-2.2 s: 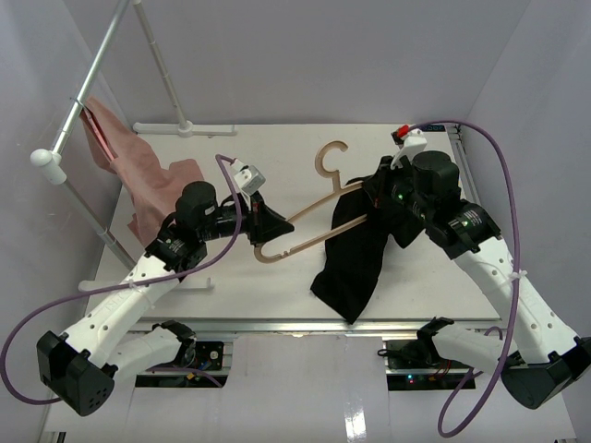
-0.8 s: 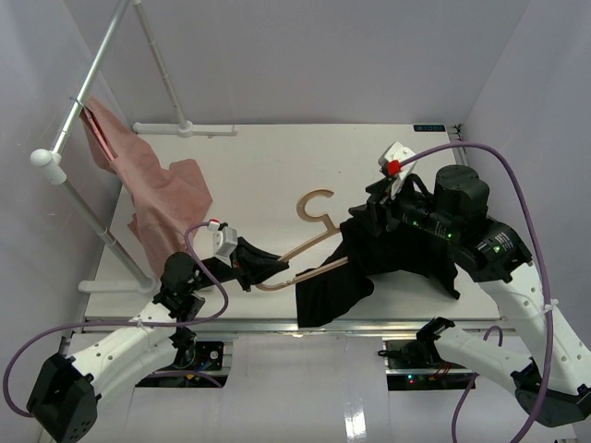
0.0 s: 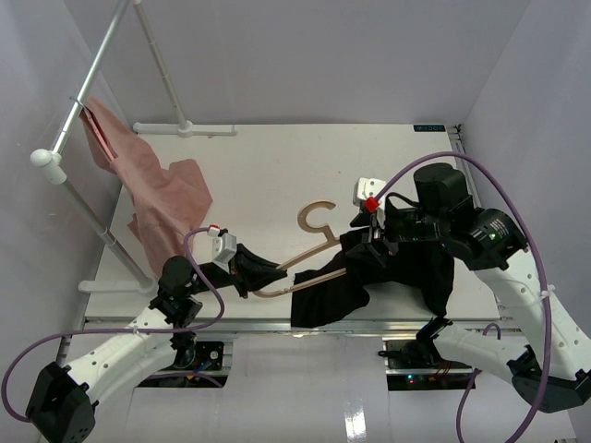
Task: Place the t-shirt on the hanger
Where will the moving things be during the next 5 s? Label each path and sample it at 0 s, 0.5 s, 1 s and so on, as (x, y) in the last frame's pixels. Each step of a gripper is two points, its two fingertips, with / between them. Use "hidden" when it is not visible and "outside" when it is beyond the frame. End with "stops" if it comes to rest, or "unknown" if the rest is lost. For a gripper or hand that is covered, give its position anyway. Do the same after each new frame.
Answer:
black t-shirt: (374, 273) (374, 285) (374, 294) (372, 287) (371, 269) (372, 259) (369, 266) (368, 271) stops
beige wooden hanger: (333, 256) (335, 267) (338, 273) (344, 246) (347, 206) (344, 197) (347, 216) stops
robot's left gripper: (287, 272)/(287, 272) (288, 276)/(288, 276) (288, 280)/(288, 280) (282, 197)/(295, 220) (294, 233)/(306, 242) (320, 250)/(324, 254) (312, 230)/(312, 230) (307, 233)/(317, 240) (315, 258)/(323, 265) (323, 257)/(331, 265) (329, 257)/(329, 257)
robot's right gripper: (345, 253)/(349, 225) (338, 260)/(339, 241) (338, 272)/(338, 269) (338, 248)/(340, 245) (347, 211)/(349, 209) (339, 191)/(341, 189) (347, 216)/(349, 214) (342, 220)/(344, 218) (342, 213)/(344, 212) stops

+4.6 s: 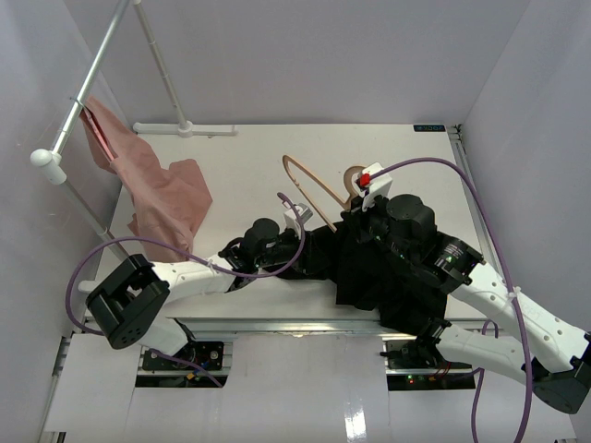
black t-shirt: (368, 269) (367, 271) (366, 260) (366, 256) (361, 253) (355, 250) (355, 250) (351, 249) (358, 254) (355, 254) (350, 261)
beige wooden hanger: (345, 216) (347, 220) (361, 231) (364, 233) (358, 232) (352, 229) (355, 231) (344, 229) (342, 225) (347, 223) (339, 235)
robot's left gripper: (324, 256)/(333, 263) (327, 255)/(327, 255) (302, 206)/(302, 206) (288, 180)/(288, 180) (279, 172)/(279, 172) (275, 159)/(275, 159) (282, 157)/(282, 157) (285, 162)/(285, 162) (312, 182)/(313, 182) (286, 154)/(305, 171) (277, 176)/(287, 207)
robot's right gripper: (342, 213)/(344, 211) (344, 215)/(347, 214) (360, 228)/(362, 226) (364, 233)/(366, 231) (358, 232)/(360, 230) (350, 230)/(352, 228) (355, 235)/(358, 233) (344, 237)/(346, 235) (332, 219)/(334, 217) (345, 221)/(347, 219) (341, 241)/(342, 238)

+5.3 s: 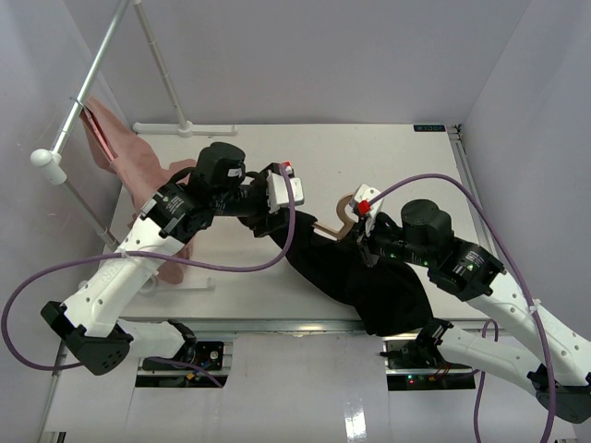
black t-shirt: (346, 266) (340, 271) (333, 273) (324, 255) (316, 243) (310, 243) (307, 248) (310, 256) (320, 263) (328, 262) (339, 252)
beige wooden hanger: (334, 242) (333, 245) (334, 248) (330, 221) (326, 209) (320, 213) (313, 221) (320, 232) (334, 240) (343, 238) (352, 224)
robot's left gripper: (287, 196)/(292, 224) (301, 225)/(301, 237) (301, 244)/(301, 245) (293, 224)/(293, 224) (293, 217)/(293, 218) (282, 229)/(282, 230) (276, 232)/(277, 232) (286, 242)/(286, 243) (298, 253)/(298, 253) (299, 220)/(303, 233) (259, 193)/(272, 208)
robot's right gripper: (334, 243)/(336, 240) (330, 247)/(331, 244) (332, 251)/(335, 245) (351, 222)/(368, 208) (351, 221)/(367, 212) (376, 188)/(376, 188) (370, 184)/(388, 176) (343, 216)/(354, 193) (321, 228)/(324, 202) (319, 224)/(319, 222) (327, 201)/(327, 199)

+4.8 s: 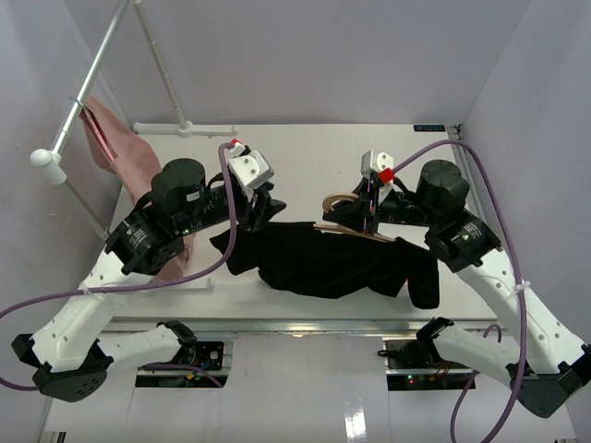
black t-shirt: (332, 260) (345, 242) (350, 244) (352, 252) (355, 257) (354, 257) (351, 254) (350, 258) (345, 266) (338, 270) (335, 272)
beige wooden hanger: (348, 235) (357, 215) (365, 219) (370, 227) (372, 231) (372, 232) (368, 226) (363, 228) (354, 235) (347, 239) (342, 240)
robot's left gripper: (274, 187)/(286, 205) (222, 194)/(240, 208) (228, 209)/(235, 217) (231, 210)/(243, 225) (236, 210)/(252, 235) (240, 223)/(240, 223) (234, 215)/(234, 215) (242, 197)/(258, 222) (293, 222)/(298, 245) (300, 235)/(302, 252) (305, 254)/(305, 254)
robot's right gripper: (323, 213)/(323, 211) (340, 181)/(341, 179) (351, 196)/(351, 194) (352, 199)/(352, 197) (351, 214)/(352, 212) (354, 210)/(354, 207) (353, 202)/(353, 200) (342, 208)/(343, 206) (334, 216)/(334, 214) (328, 221)/(328, 220) (327, 221)/(327, 220)

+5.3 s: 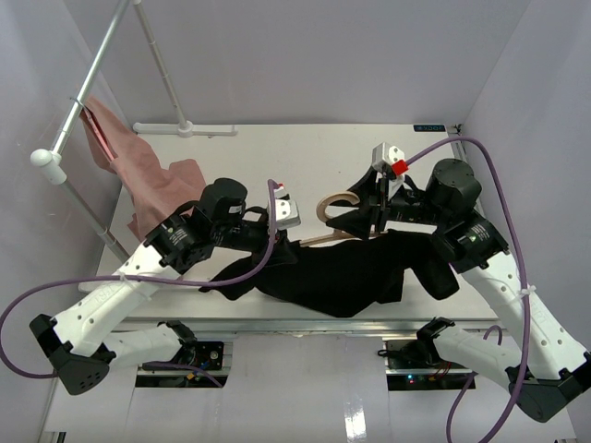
black t-shirt: (334, 272) (316, 258) (280, 205) (229, 183) (206, 173) (188, 156) (170, 145) (158, 141) (166, 150) (167, 150) (160, 144)
beige wooden hanger: (337, 240) (310, 211) (243, 165) (202, 140) (169, 129) (153, 109) (134, 96) (119, 93) (126, 99) (125, 97) (115, 92)
robot's left gripper: (298, 257)/(298, 258) (280, 240)/(281, 240) (246, 199)/(247, 199) (224, 170)/(224, 170) (200, 160)/(200, 160) (187, 141)/(188, 140) (168, 122)/(169, 121) (156, 124)/(157, 123) (161, 132)/(162, 131) (162, 129)/(163, 129) (153, 119)/(154, 118)
robot's right gripper: (326, 221)/(329, 200) (349, 193)/(374, 167) (365, 191)/(395, 167) (364, 193)/(394, 170) (364, 194)/(394, 170) (366, 195)/(397, 170) (368, 199)/(398, 173) stops

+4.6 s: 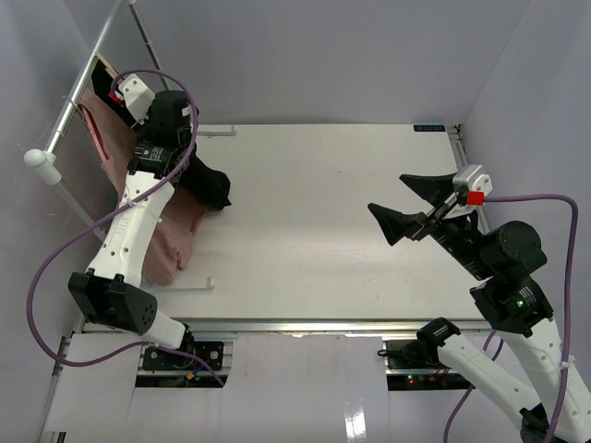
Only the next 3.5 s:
beige wooden hanger: (125, 96) (113, 90) (116, 94) (115, 100) stops
robot's left gripper: (161, 126)/(162, 126) (152, 119)/(153, 118) (155, 124)/(157, 122) (163, 132)/(189, 110) (189, 136)/(218, 128) (293, 166)/(315, 178) (292, 228)/(314, 241) (288, 219)/(311, 233)
robot's right gripper: (369, 201)/(399, 174) (369, 202)/(399, 175) (370, 203)/(399, 176) (370, 203)/(400, 176) (369, 202)/(399, 175) (360, 196)/(389, 190) (355, 220)/(382, 217) (360, 218)/(388, 216)

